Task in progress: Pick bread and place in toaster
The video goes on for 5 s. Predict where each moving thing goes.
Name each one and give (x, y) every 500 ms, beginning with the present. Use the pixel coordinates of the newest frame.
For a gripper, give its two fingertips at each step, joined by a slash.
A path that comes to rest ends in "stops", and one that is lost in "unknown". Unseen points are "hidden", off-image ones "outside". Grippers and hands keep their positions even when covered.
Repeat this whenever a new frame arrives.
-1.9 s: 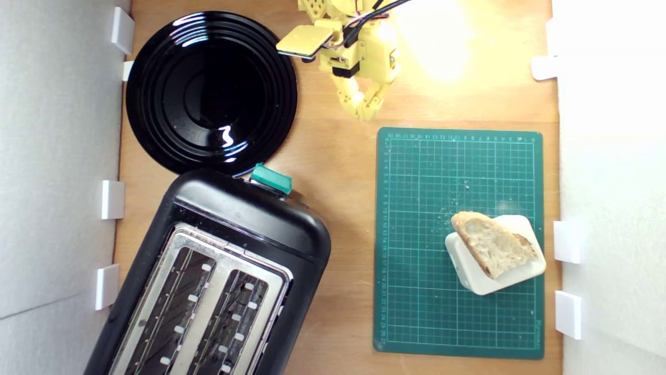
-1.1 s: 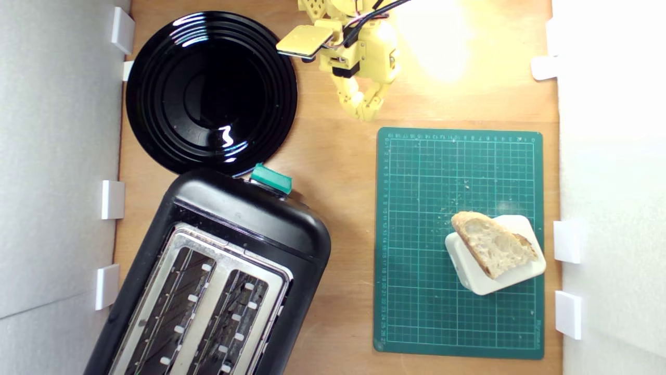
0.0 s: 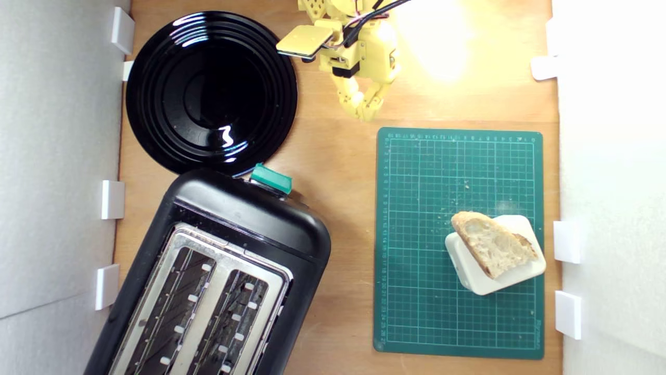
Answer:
yellow robot gripper: (360, 117)/(366, 119) (360, 117)/(366, 119) (360, 117)/(366, 119) (362, 117)/(368, 119) (371, 121)/(377, 125) (374, 145)/(380, 148) (376, 160)/(383, 163) (415, 159)/(425, 161) (411, 160)/(420, 163) (408, 161)/(417, 164) (413, 164)/(423, 167)

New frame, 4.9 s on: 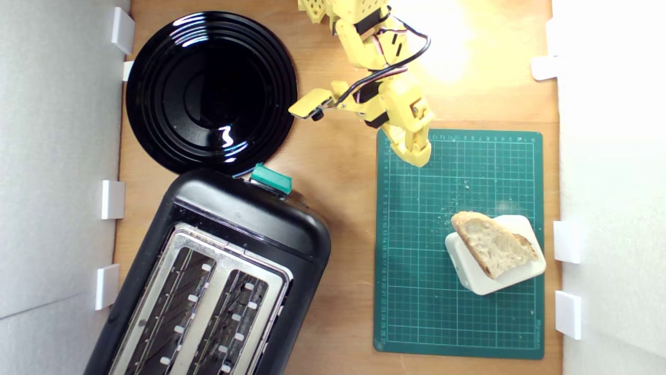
yellow robot gripper: (411, 161)/(420, 165) (421, 173)/(433, 178) (430, 182)/(447, 190) (436, 188)/(460, 199) (434, 193)/(463, 206) (438, 202)/(475, 217) (449, 211)/(485, 226) (456, 220)/(492, 234) (458, 225)/(496, 240) (462, 229)/(494, 242) (466, 231)/(491, 242)

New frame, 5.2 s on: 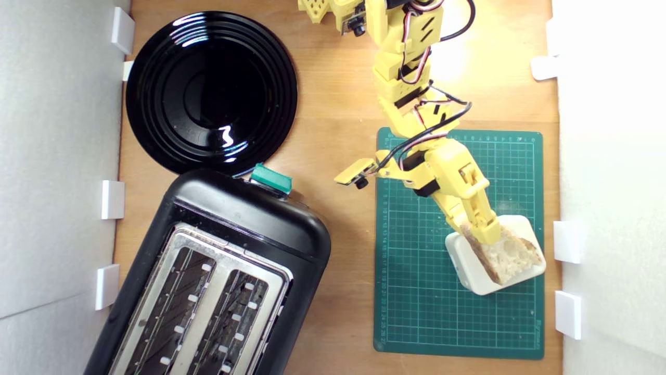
slice of bread: (499, 251) (510, 261) (518, 250) (483, 222) (386, 199) (289, 176) (227, 164) (208, 168) (210, 181) (191, 188) (195, 194)
yellow robot gripper: (467, 232)/(491, 243) (471, 240)/(502, 250) (474, 224)/(510, 231) (441, 197)/(486, 198) (350, 168)/(401, 174) (260, 138)/(317, 150) (206, 128)/(257, 148) (188, 133)/(241, 156) (189, 151)/(240, 172) (173, 161)/(219, 183) (175, 168)/(221, 189)

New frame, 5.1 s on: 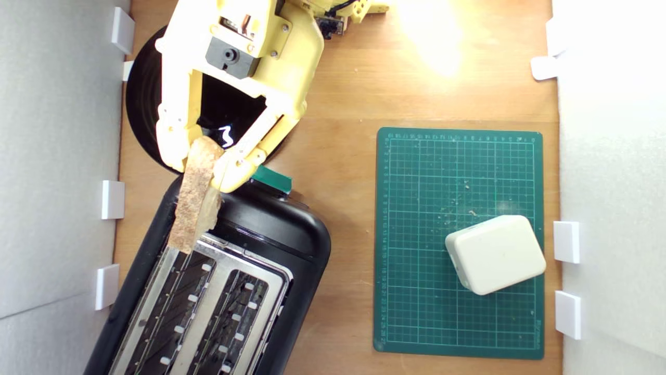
slice of bread: (197, 196) (192, 211) (187, 226) (175, 236) (177, 243) (175, 267) (168, 283) (167, 291) (170, 298) stops
yellow robot gripper: (177, 170)/(223, 190) (173, 184)/(216, 206) (166, 198)/(211, 221) (156, 209)/(199, 231) (158, 216)/(201, 239) (159, 240)/(200, 260) (151, 258)/(192, 278) (148, 273)/(187, 293) (151, 289)/(186, 310) (152, 293)/(185, 314) (115, 271)/(181, 312)

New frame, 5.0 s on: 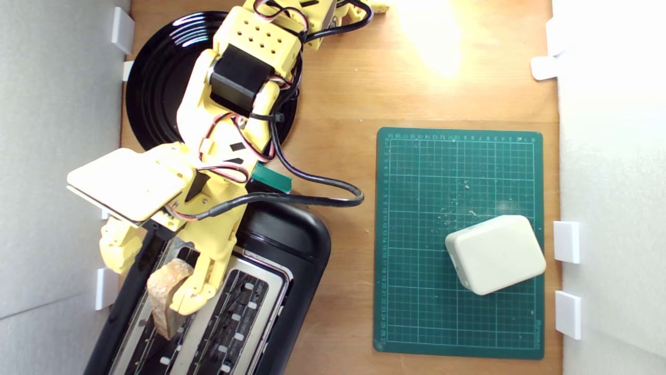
slice of bread: (169, 298) (193, 295) stops
yellow robot gripper: (115, 271)/(181, 312) (179, 274)/(245, 311) (252, 236)/(305, 266) (323, 198)/(364, 220) (363, 151)/(385, 163) (361, 132)/(373, 139) (363, 132)/(370, 136) (368, 126)/(375, 130) (368, 122)/(374, 127) stops

